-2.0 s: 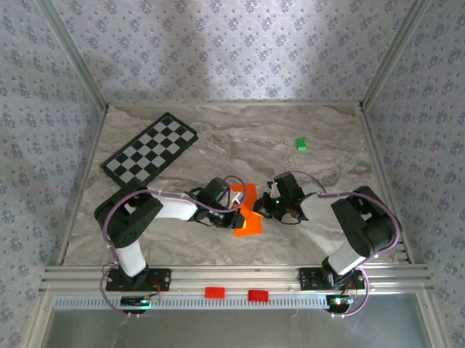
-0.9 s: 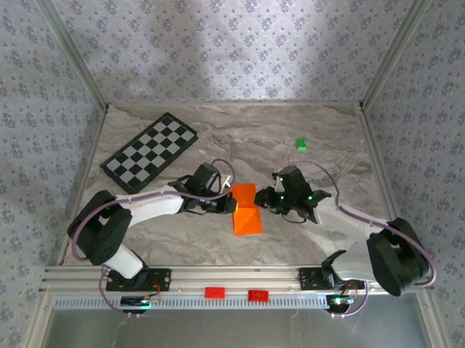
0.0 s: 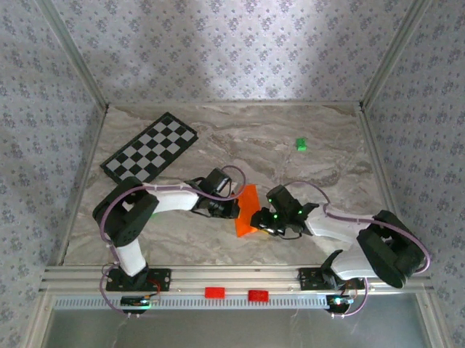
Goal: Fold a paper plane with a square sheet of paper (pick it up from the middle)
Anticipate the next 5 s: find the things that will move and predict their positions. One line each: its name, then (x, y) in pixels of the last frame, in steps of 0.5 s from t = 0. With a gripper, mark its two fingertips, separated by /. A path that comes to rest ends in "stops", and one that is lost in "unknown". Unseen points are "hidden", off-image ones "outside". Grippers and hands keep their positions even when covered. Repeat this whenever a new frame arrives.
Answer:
orange folded paper: (247, 210) (249, 212) (249, 212) (251, 208) (256, 193) (264, 191) (244, 204) stops
robot's left gripper: (238, 215)/(238, 215) (239, 216)/(239, 216) (239, 216)/(239, 216) (236, 215)/(238, 216) (207, 204)/(212, 204) (157, 204)/(170, 196) (147, 212)/(161, 203) (172, 207)/(183, 200) (199, 208)/(211, 204) (212, 209)/(222, 205) (224, 208)/(231, 205)
robot's right gripper: (252, 224)/(259, 228) (251, 209)/(259, 214) (256, 210)/(259, 212) (258, 209)/(258, 209) (267, 193)/(267, 193) (264, 191)/(264, 191) (227, 209)/(240, 206) (251, 199)/(261, 201) (254, 205)/(255, 205) stops

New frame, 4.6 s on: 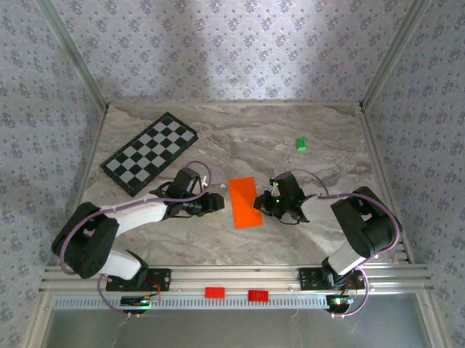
orange folded paper: (246, 203) (246, 203) (246, 202) (246, 202) (245, 202) (245, 202) (245, 202) (244, 202) (240, 204) (235, 206) (235, 206)
robot's left gripper: (216, 208)/(224, 205) (225, 209)/(232, 206) (229, 208)/(236, 205) (233, 208)/(238, 205) (232, 207)/(238, 204) (231, 209)/(237, 205) (233, 209)/(239, 206) (235, 206)/(236, 206) (231, 208)/(231, 208) (227, 211)/(227, 211) (226, 211)/(227, 211)
robot's right gripper: (254, 206)/(254, 207) (254, 206)/(254, 207) (254, 206)/(254, 207) (254, 206)/(254, 207) (254, 206)/(254, 207) (253, 206)/(254, 206) (253, 206)/(254, 206) (251, 205)/(253, 206) (251, 204)/(257, 206) (231, 234)/(239, 224) (226, 232)/(233, 221)

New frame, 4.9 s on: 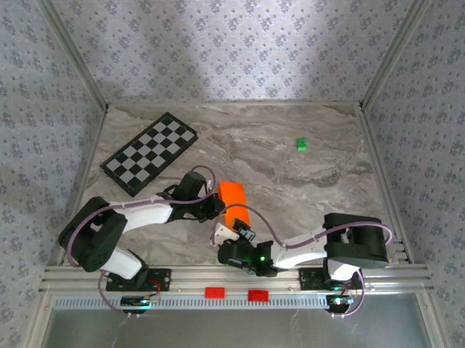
robot's left gripper: (226, 211)/(227, 211) (226, 211)/(227, 211) (226, 211)/(227, 211) (226, 211)/(227, 211) (218, 212)/(225, 208) (204, 205)/(209, 202) (214, 199)/(215, 198) (231, 196)/(231, 196) (233, 204)/(233, 204) stops
robot's right gripper: (225, 233)/(233, 221) (233, 229)/(238, 223) (231, 227)/(235, 223) (232, 225)/(233, 224) (231, 225)/(231, 224) (233, 217)/(233, 217) (225, 225)/(226, 225) (226, 228)/(226, 228) (231, 225)/(232, 225) (238, 223)/(238, 223) (237, 220)/(237, 220)

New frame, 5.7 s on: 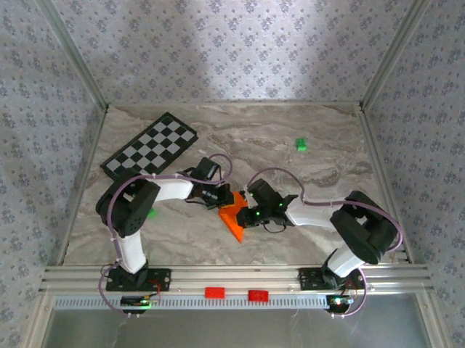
robot's left gripper: (233, 204)/(233, 204) (233, 204)/(233, 204) (233, 204)/(233, 204) (233, 204)/(234, 204) (233, 204)/(234, 204) (230, 195)/(233, 194) (222, 205)/(223, 205) (228, 212)/(228, 212) (231, 214)/(231, 214) (226, 221)/(226, 221) (230, 213)/(230, 212)

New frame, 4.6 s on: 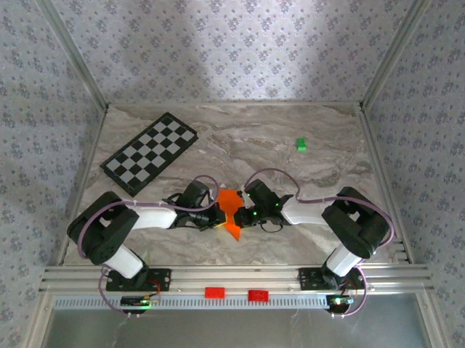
robot's right gripper: (236, 221)/(236, 221) (236, 221)/(236, 221) (235, 221)/(237, 221) (239, 214)/(245, 214) (230, 228)/(231, 228) (233, 234)/(234, 234) (226, 230)/(226, 230) (230, 236)/(230, 236) (240, 243)/(240, 244) (233, 227)/(233, 227) (232, 230)/(232, 230)

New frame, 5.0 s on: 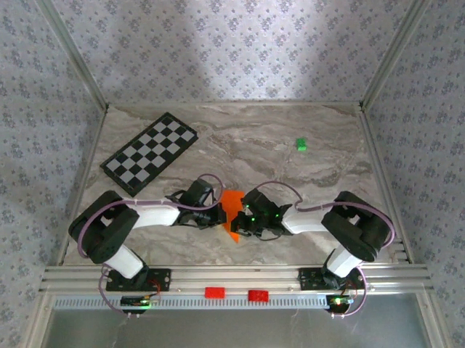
robot's left gripper: (226, 220)/(226, 220) (227, 218)/(227, 218) (214, 213)/(214, 213) (217, 211)/(217, 211) (219, 219)/(219, 219) (213, 210)/(213, 210) (222, 218)/(222, 218) stops
robot's right gripper: (232, 230)/(232, 230) (232, 231)/(232, 231) (234, 230)/(234, 230) (235, 230)/(235, 230) (235, 231)/(235, 231) (235, 230)/(235, 231) (235, 230)/(235, 230) (227, 225)/(228, 225) (234, 231)/(235, 231) (223, 225)/(224, 226) (233, 236)/(235, 236)

